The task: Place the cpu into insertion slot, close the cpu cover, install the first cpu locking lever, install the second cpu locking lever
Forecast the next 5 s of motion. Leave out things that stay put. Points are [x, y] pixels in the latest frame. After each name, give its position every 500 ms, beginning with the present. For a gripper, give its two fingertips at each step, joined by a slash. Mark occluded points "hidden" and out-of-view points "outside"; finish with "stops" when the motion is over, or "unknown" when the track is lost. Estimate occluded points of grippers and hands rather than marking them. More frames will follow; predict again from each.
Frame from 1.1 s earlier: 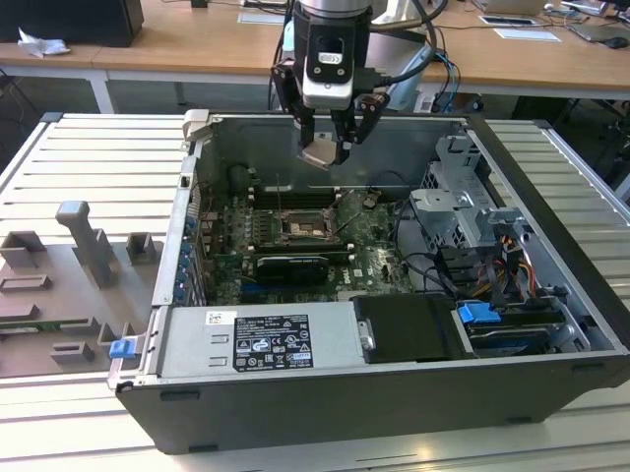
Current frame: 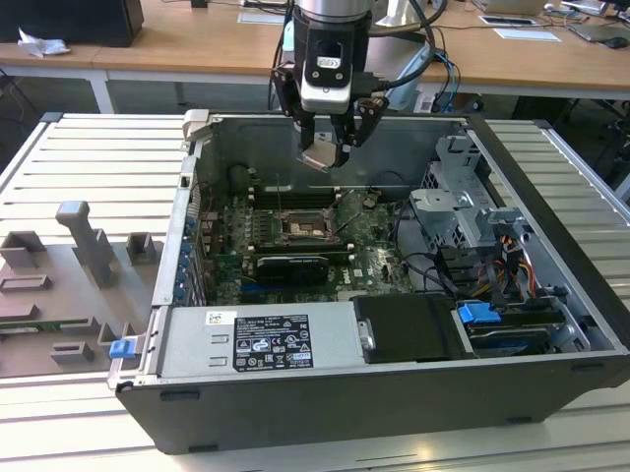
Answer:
square silver CPU: [321, 155] [320, 158] [318, 161] [317, 163] [316, 166] stops
gripper: [338, 165]/[309, 151] [337, 167]/[309, 153] [335, 172]/[309, 156] [333, 176]/[308, 159] stops

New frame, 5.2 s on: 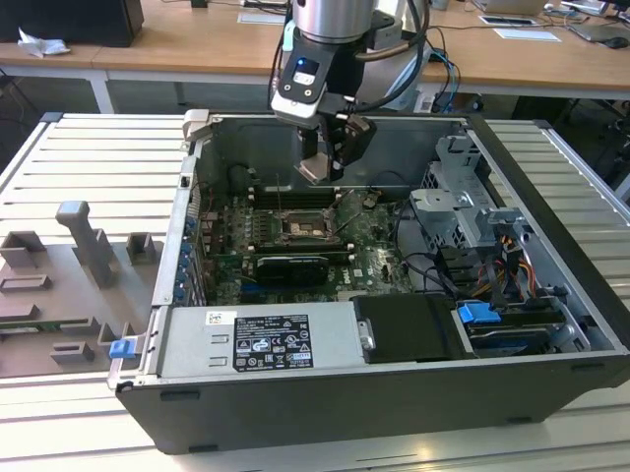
square silver CPU: [315, 169] [315, 170] [314, 171] [314, 171] [312, 175] [311, 180] [310, 185] [310, 188] [309, 192] [309, 195] [308, 198]
gripper: [332, 180]/[311, 162] [332, 181]/[311, 162] [331, 182]/[311, 163] [331, 183]/[311, 165] [329, 186]/[310, 167] [326, 192]/[310, 172] [323, 199]/[309, 178] [321, 202]/[307, 181] [320, 205]/[306, 184] [319, 210]/[306, 189] [318, 212]/[306, 191]

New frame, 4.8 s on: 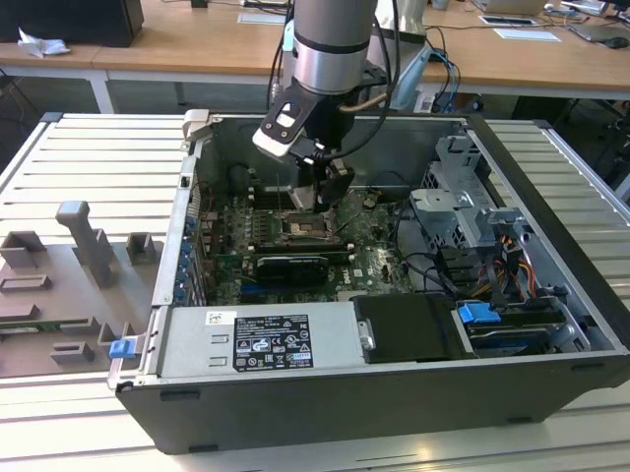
square silver CPU: [308, 197] [308, 199] [308, 204] [307, 210] [307, 212] [307, 214] [307, 218] stops
gripper: [319, 212]/[306, 190] [318, 214]/[308, 192] [316, 217]/[308, 195] [315, 225]/[309, 203] [315, 226]/[309, 204] [314, 228]/[308, 206] [314, 233]/[308, 211] stops

